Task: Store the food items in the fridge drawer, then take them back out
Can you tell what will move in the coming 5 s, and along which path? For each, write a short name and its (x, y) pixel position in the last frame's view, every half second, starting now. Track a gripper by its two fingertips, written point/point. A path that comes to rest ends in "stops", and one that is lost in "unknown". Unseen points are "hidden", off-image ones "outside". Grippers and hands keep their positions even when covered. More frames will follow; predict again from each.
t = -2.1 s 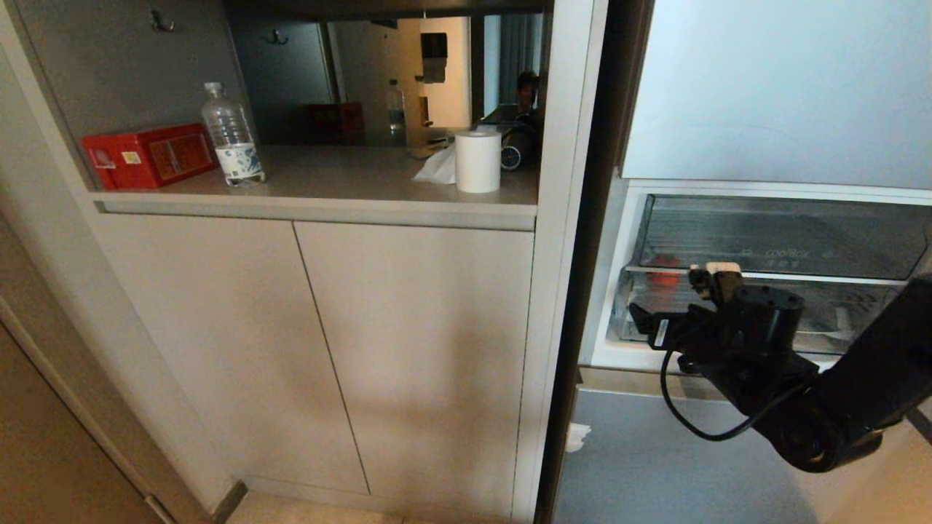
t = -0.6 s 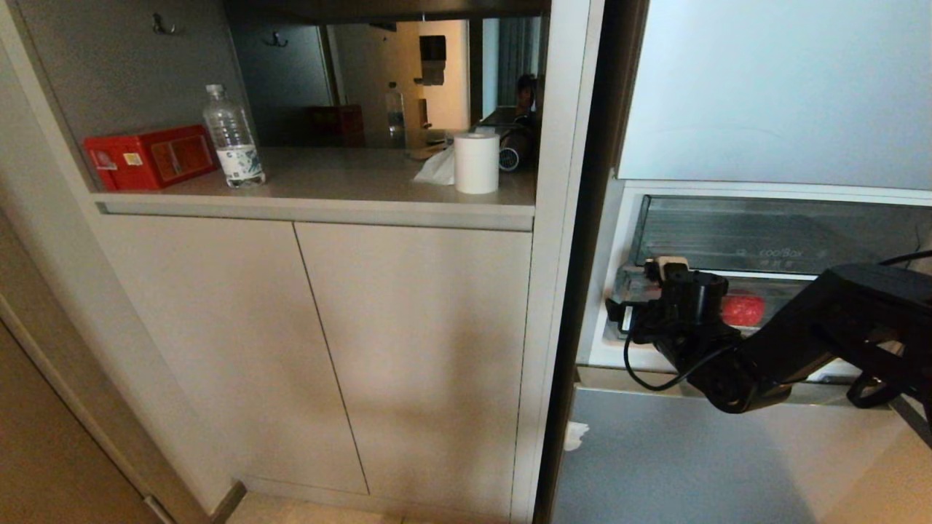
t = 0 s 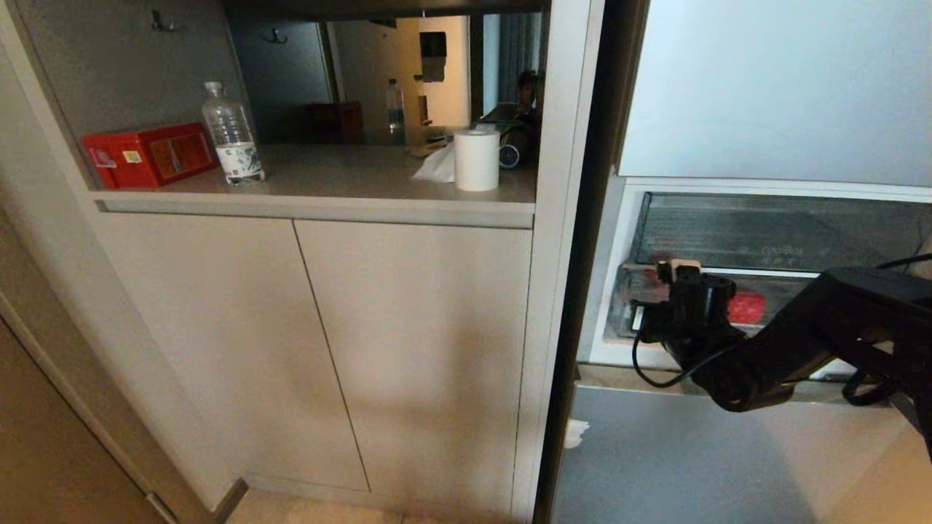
clear plastic fridge drawer: (750, 300) (750, 300) (750, 300) (750, 300) (750, 300) (750, 300) (750, 300) (750, 300) (751, 302) (757, 308) (762, 314)
red fruit: (744, 307) (744, 307) (744, 307) hidden (744, 307) (744, 307) (744, 307) (744, 307) (747, 310) (757, 320) (767, 330)
robot's right gripper: (627, 296)/(655, 298) (640, 298)/(641, 298) (645, 307)/(647, 307) (631, 299)/(664, 300) (623, 302)/(668, 303) (621, 294)/(672, 297) (614, 289)/(666, 293) (606, 287)/(657, 291) (613, 292)/(635, 293) (615, 296)/(617, 296) (625, 306)/(627, 306)

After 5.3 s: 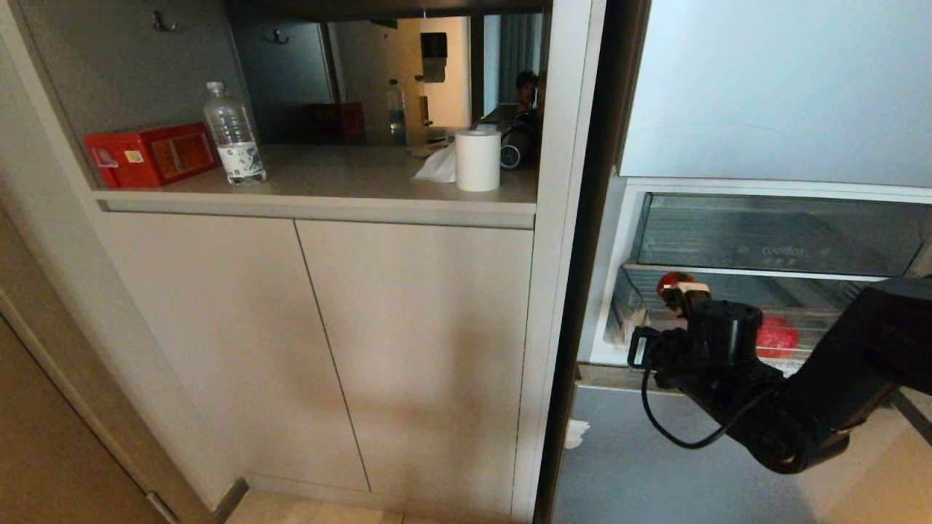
clear plastic fridge drawer: (766, 319) (770, 324) (772, 326) (772, 326) (773, 328) (776, 332) (780, 338) (790, 351) (800, 364) stops
small orange pumpkin: (676, 288) (680, 295) (681, 297) (681, 297) (683, 299) (686, 302) (690, 307) (698, 319) (707, 331) stops
red fruit: (773, 336) (780, 345) (782, 348) (782, 348) (785, 351) (789, 356) (797, 365) (814, 384) (831, 404) (837, 412) (837, 412)
robot's right gripper: (633, 326)/(635, 326) (633, 346)/(662, 346) (664, 357)/(715, 358) (728, 298)/(730, 298) (708, 286)/(710, 286) (695, 301)/(697, 301) (715, 333)/(716, 333) (775, 353)/(777, 353) (763, 338)/(764, 338) (729, 325)/(731, 325) (706, 319)/(743, 322)

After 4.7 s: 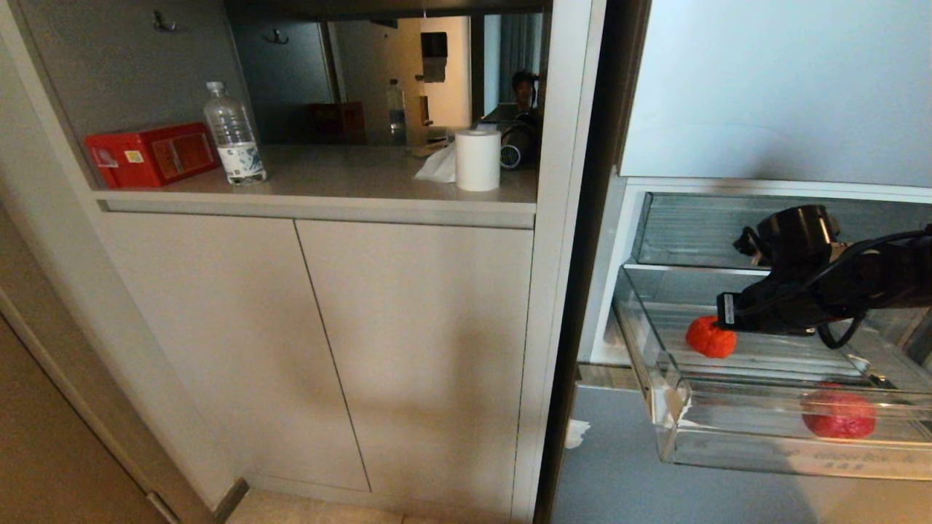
small orange pumpkin: (711, 336) (711, 336) (711, 336) (709, 336) (708, 336) (737, 337) (786, 338) (832, 339) hidden hidden hidden
red fruit: (837, 412) (837, 412) (837, 412) (837, 412) (837, 412) (837, 412) (837, 412) (837, 412) (836, 412) (834, 412) (819, 406)
robot's right gripper: (717, 318)/(734, 320) (698, 315)/(744, 320) (680, 315)/(734, 321) (672, 320)/(728, 328) (677, 324)/(720, 330) (691, 323)/(729, 329) (725, 322)/(770, 329) (796, 315)/(852, 324) outside outside outside

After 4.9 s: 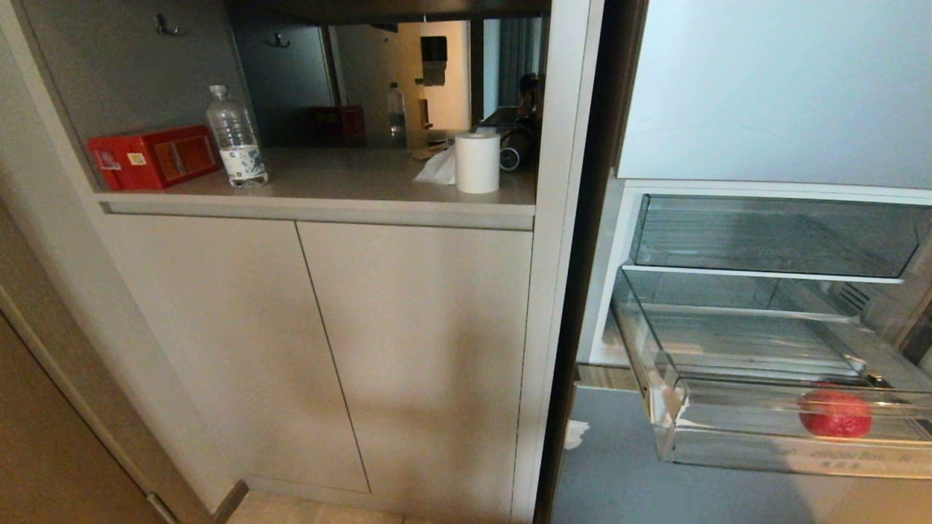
clear plastic fridge drawer: (804, 370) (742, 357) (681, 345) (608, 333) (488, 323) (461, 323) stops
red fruit: (834, 412) (776, 391) (718, 369) (649, 349) (539, 331) (515, 329) stops

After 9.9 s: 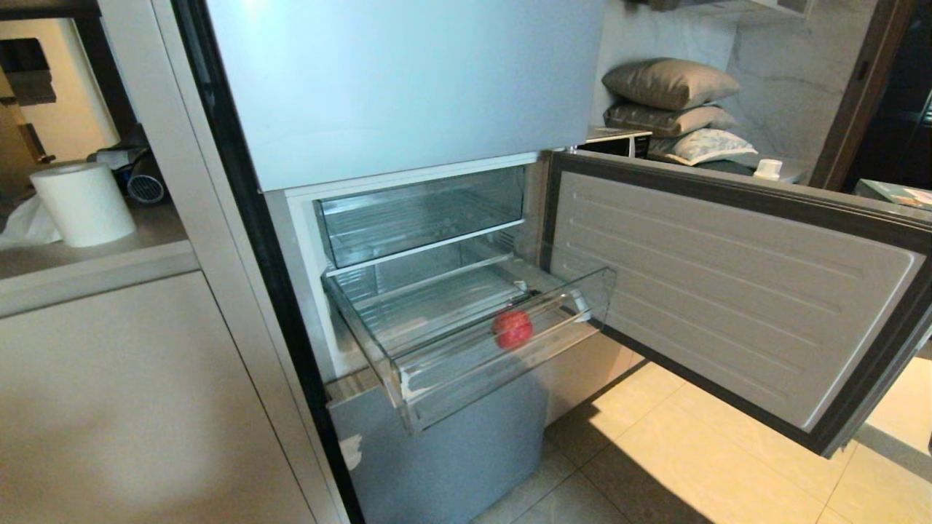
clear plastic fridge drawer: (459, 323) (460, 337) (460, 349) (464, 350) (550, 355) (589, 382) (627, 409) (648, 429) stops
red fruit: (513, 329) (511, 343) (510, 354) (513, 354) (590, 364) (629, 394) (669, 423) (692, 447) stops
robot's right gripper: outside outside outside outside outside outside outside outside outside (864, 440)/(866, 440) (751, 417)/(753, 417)

